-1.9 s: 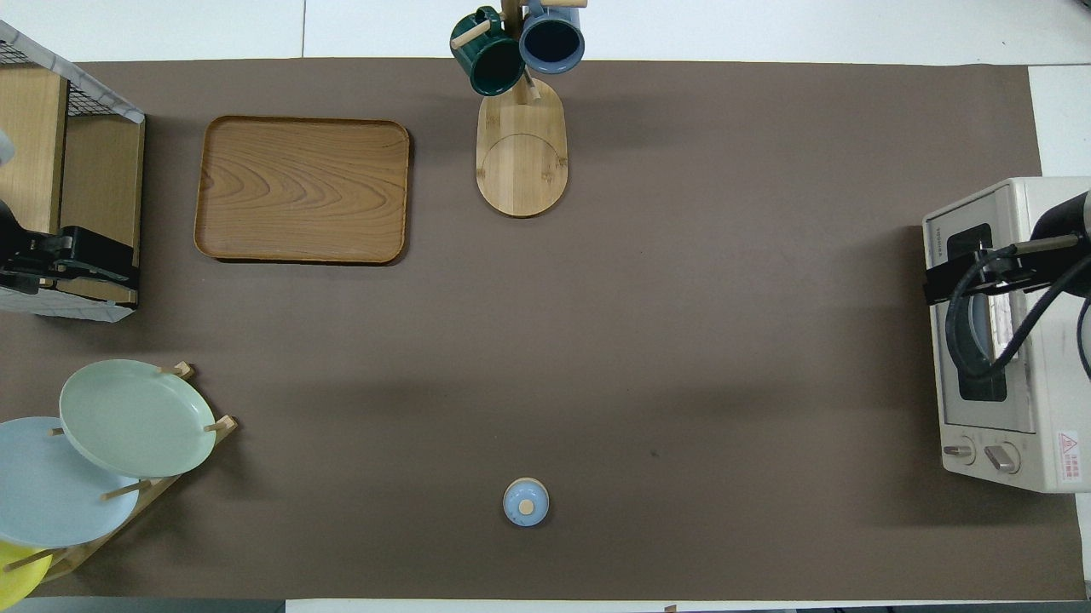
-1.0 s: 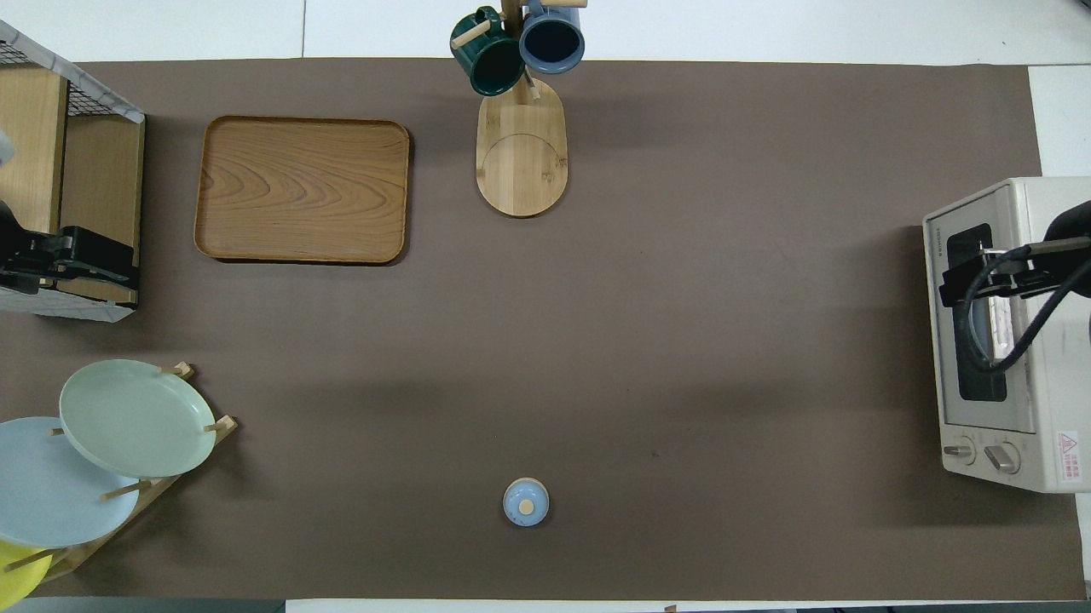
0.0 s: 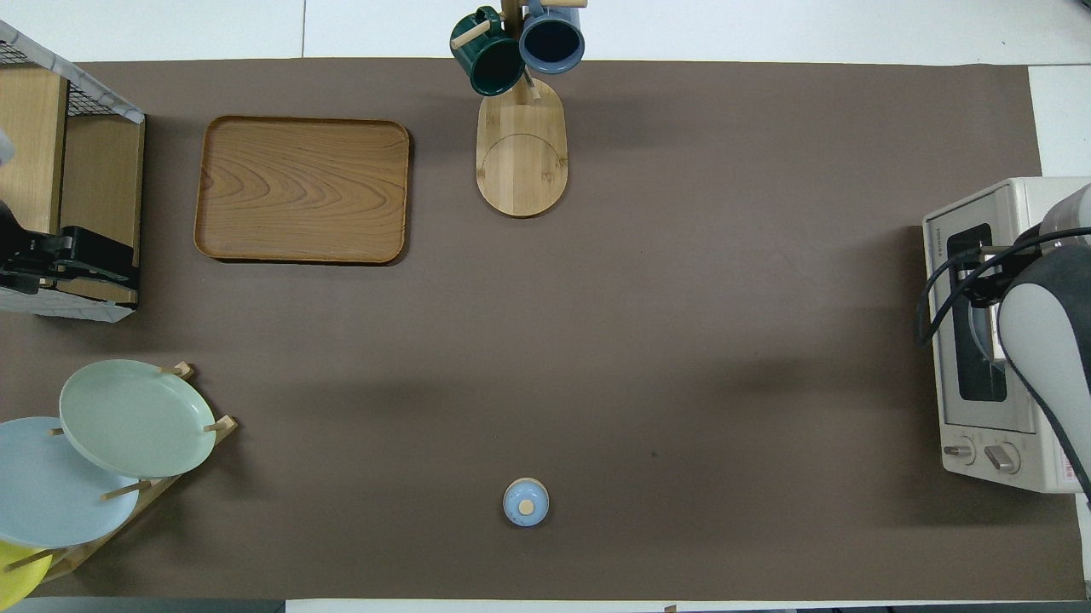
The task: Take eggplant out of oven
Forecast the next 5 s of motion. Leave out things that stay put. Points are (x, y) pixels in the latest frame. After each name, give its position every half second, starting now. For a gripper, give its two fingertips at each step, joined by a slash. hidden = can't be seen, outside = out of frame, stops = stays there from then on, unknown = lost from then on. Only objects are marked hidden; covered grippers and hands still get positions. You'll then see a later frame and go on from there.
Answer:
toaster oven door: (980, 310) (956, 311) (932, 313) (902, 317) (886, 319) (883, 320) (883, 320) (883, 320) hidden hidden (883, 320)
light blue plate: hidden hidden hidden hidden hidden hidden (960, 315) (960, 312) hidden hidden (619, 347)
robot's left gripper: (127, 277)/(32, 281) (127, 277)/(32, 281) (127, 277)/(33, 281) (128, 276)/(34, 281) (125, 276)/(30, 281) (118, 273)/(23, 279) (112, 272)/(17, 280) (112, 269)/(17, 276) (112, 269)/(17, 276) (111, 265)/(16, 272) (111, 260)/(16, 267)
robot's right gripper: (1004, 304)/(1003, 304) (1008, 314)/(1007, 314) (923, 316)/(923, 316) (843, 313)/(842, 313) (821, 307)/(820, 307) (877, 299)/(836, 300) (926, 314)/(876, 315) (904, 323)/(885, 325) (831, 318)/(830, 319) (654, 340)/(652, 341) (513, 352)/(512, 352)

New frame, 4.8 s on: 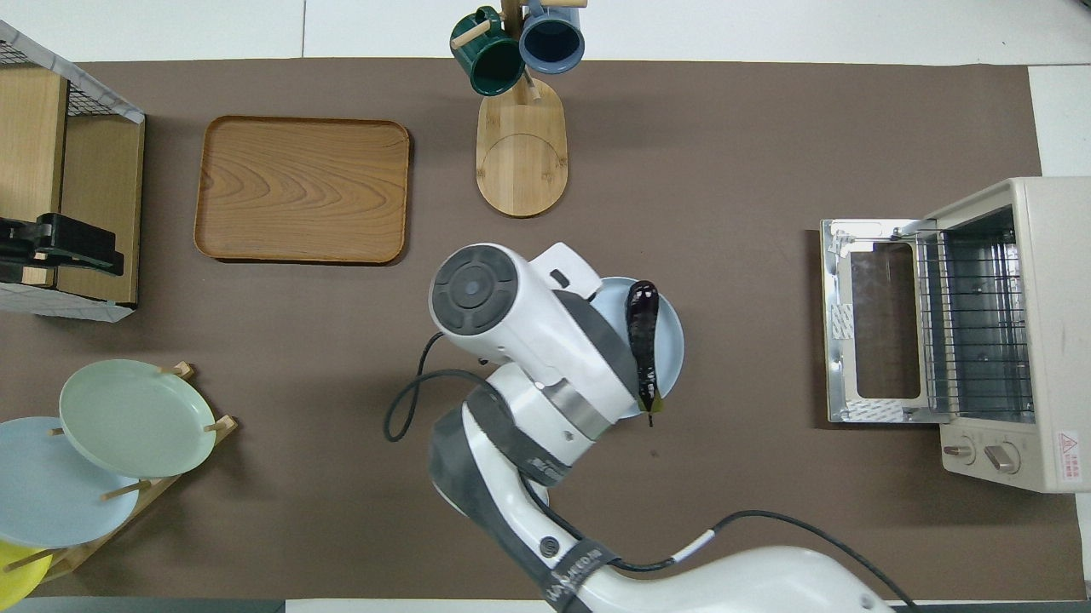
toaster oven door: (883, 320) (883, 320) (883, 320) (883, 320) (883, 320) (883, 320) (884, 319) (920, 315) (980, 310) stops
light blue plate: (619, 347) hidden hidden hidden (523, 349) stops
dark purple eggplant: (644, 344) hidden hidden hidden (525, 347) (525, 347) (525, 347) (525, 347) (524, 347) (518, 345) (496, 326)
robot's left gripper: (111, 262)/(16, 269) (108, 258)/(13, 265) (111, 254)/(17, 261) (136, 254)/(45, 259) (340, 256)/(263, 253) (511, 288)/(445, 282) (543, 312)/(483, 303) (549, 326)/(491, 316) (546, 327)/(495, 318) (534, 326)/(509, 321) (519, 305)/(494, 301)
robot's right gripper: (553, 347)/(551, 347) (484, 352)/(482, 352) (478, 335)/(452, 333) (618, 306)/(617, 306) (777, 318)/(776, 318) (801, 329)/(801, 329) (823, 328)/(822, 328) (880, 321)/(879, 321) (1000, 317)/(999, 317) (1024, 298)/(968, 306) (1031, 284)/(938, 301)

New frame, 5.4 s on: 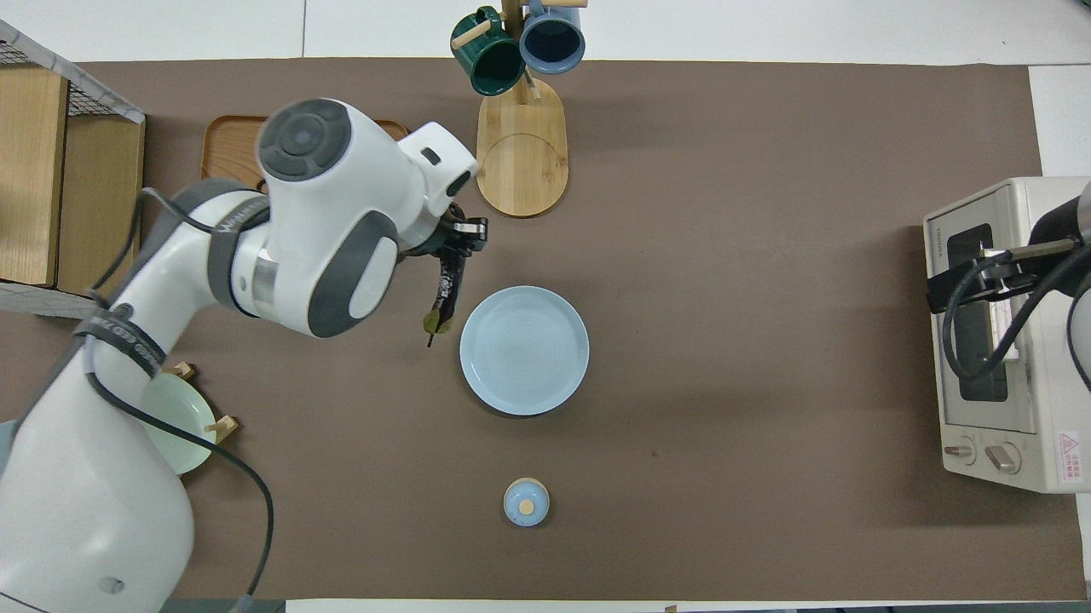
dark purple eggplant: (450, 269) (348, 227) (293, 200) stops
robot's left gripper: (432, 225)/(405, 228) (326, 192)/(301, 196) (302, 175)/(278, 177) (304, 174)/(280, 176) (309, 170)/(255, 172) (283, 156)/(219, 159) (224, 179)/(147, 183) (173, 243)/(81, 246) (184, 283)/(93, 288) (177, 287)/(83, 292) (187, 304)/(95, 312)

